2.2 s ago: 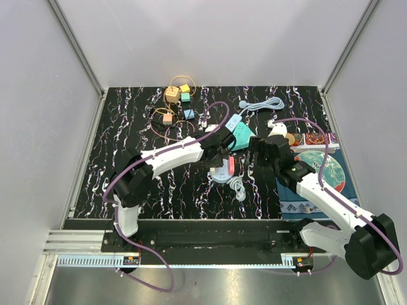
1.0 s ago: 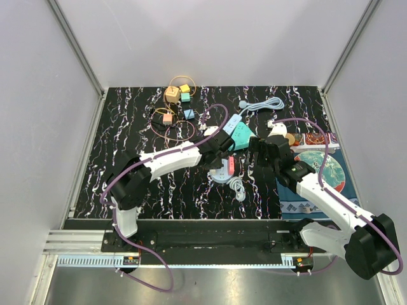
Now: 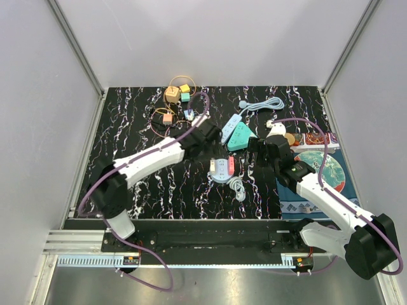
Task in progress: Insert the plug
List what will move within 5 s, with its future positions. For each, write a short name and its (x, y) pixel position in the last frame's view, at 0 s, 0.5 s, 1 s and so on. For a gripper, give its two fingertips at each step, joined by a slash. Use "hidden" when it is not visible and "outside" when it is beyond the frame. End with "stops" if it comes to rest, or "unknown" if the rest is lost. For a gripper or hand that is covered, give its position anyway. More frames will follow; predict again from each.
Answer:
salmon charger cube: (167, 119) hidden hidden hidden hidden hidden hidden hidden hidden (186, 152) (181, 152)
left gripper: (199, 156)/(214, 154) (168, 131)/(182, 129) (160, 125)/(174, 123) (161, 123)/(173, 122) (150, 109)/(160, 108) (139, 115)/(149, 113) (138, 141)/(148, 139) (154, 153)/(164, 152) (170, 165)/(179, 165) (181, 160)/(186, 149) (177, 159)/(182, 148)
right gripper: (248, 160)/(250, 139) (246, 162)/(248, 140) (243, 164)/(245, 142) (241, 166)/(243, 144) (242, 165)/(243, 143) (244, 166)/(246, 143) (246, 171)/(249, 144) (246, 172)/(250, 146) (247, 174)/(250, 147) (219, 162)/(230, 167) (201, 133)/(211, 137)

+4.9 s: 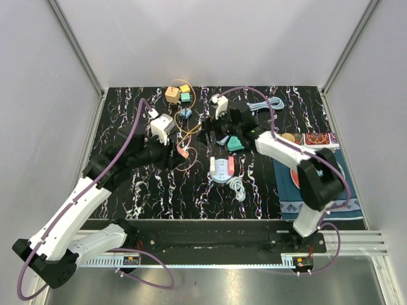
salmon charger cube: (182, 152) (170, 146) (160, 136) (184, 145) (202, 151) (210, 150) (217, 149) (220, 149) (224, 148) (226, 150) (224, 157)
left gripper: (179, 160)/(184, 149) (166, 154)/(172, 142) (157, 144)/(161, 133) (181, 152)/(186, 141) (200, 156)/(204, 147) (207, 155)/(211, 146) (214, 154)/(218, 146) (207, 156)/(210, 144) (193, 159)/(195, 141) (176, 161)/(177, 137) (166, 162)/(166, 138)
right gripper: (199, 139)/(209, 146) (215, 86)/(222, 72) (255, 93)/(266, 81) (233, 108)/(248, 118) (219, 131)/(234, 141) (218, 137)/(231, 145) (217, 142)/(227, 150) (219, 143)/(228, 150) (223, 143)/(230, 150) (225, 145)/(231, 153) (222, 153)/(229, 159)

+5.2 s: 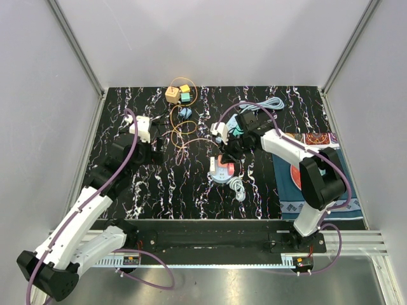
left gripper: (160, 163)/(160, 139) (160, 163)/(160, 139) (161, 163)/(161, 140) (161, 163)/(161, 140) (161, 163)/(161, 140) (161, 163)/(161, 140) (162, 163)/(162, 140) (161, 164)/(161, 141) (161, 164)/(161, 141) (179, 167)/(180, 145) (226, 185)/(234, 168)
right gripper: (221, 157)/(228, 162) (220, 156)/(228, 161) (220, 156)/(228, 161) (220, 156)/(227, 161) (219, 158)/(227, 163) (218, 158)/(227, 163) (218, 158)/(227, 163) (219, 159)/(229, 165) (220, 159)/(233, 169) (237, 153)/(238, 139) (264, 152)/(265, 129)

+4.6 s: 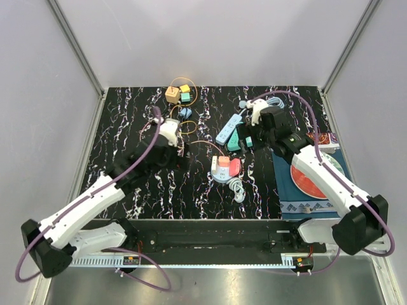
round light-blue power socket: (223, 172) hidden hidden hidden hidden (113, 160) stops
pink flat plug adapter: (235, 167) hidden hidden (234, 165) hidden hidden (121, 152) stops
teal triangular power strip: (242, 138) (242, 138) (242, 138) (242, 138) (242, 138) (242, 138) (242, 138) (239, 141) (224, 163) (217, 172) (222, 172)
bundled pale-blue cord with plug: (237, 189) (237, 189) (237, 189) (235, 189) (160, 164) (133, 159) (137, 161) stops
left gripper: (186, 168)/(187, 146) (242, 192)/(252, 177) (240, 196)/(251, 184) (233, 191)/(241, 184) (164, 158)/(172, 151) (130, 152)/(139, 147) (127, 151)/(139, 146) (128, 144)/(139, 137) (130, 146)/(140, 138) (128, 146)/(139, 138) (126, 146)/(137, 139)
right gripper: (244, 151)/(239, 128) (272, 152)/(276, 129) (275, 153)/(280, 131) (275, 154)/(280, 132) (270, 154)/(275, 130) (255, 148)/(263, 125) (246, 131)/(249, 110) (239, 134)/(238, 115) (230, 161)/(221, 148) (212, 173)/(201, 157) (208, 181)/(196, 167)

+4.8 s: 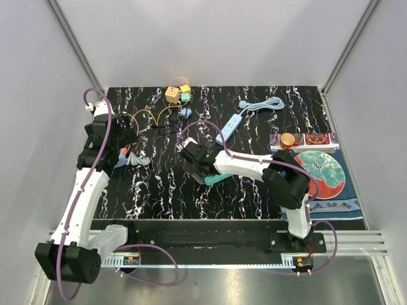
teal triangular power strip: (217, 173) (234, 171) (243, 169) (238, 167) stops
small blue charger: (185, 113) (185, 113) (185, 113) (185, 113) (185, 113) hidden hidden (186, 113) hidden (182, 131) hidden
left gripper: (126, 146)/(137, 139) (126, 146)/(137, 139) (126, 146)/(138, 138) (128, 146)/(139, 138) (138, 141)/(149, 135) (160, 130)/(171, 125) (178, 121)/(189, 118) (179, 125)/(187, 123) (179, 140)/(184, 139) (179, 180)/(186, 179) (177, 175)/(186, 173)
right gripper: (201, 182)/(189, 168) (223, 178)/(213, 164) (236, 172)/(228, 156) (234, 161)/(231, 141) (233, 156)/(234, 134) (237, 155)/(240, 133) (240, 155)/(245, 133) (239, 155)/(244, 133) (239, 156)/(244, 134) stops

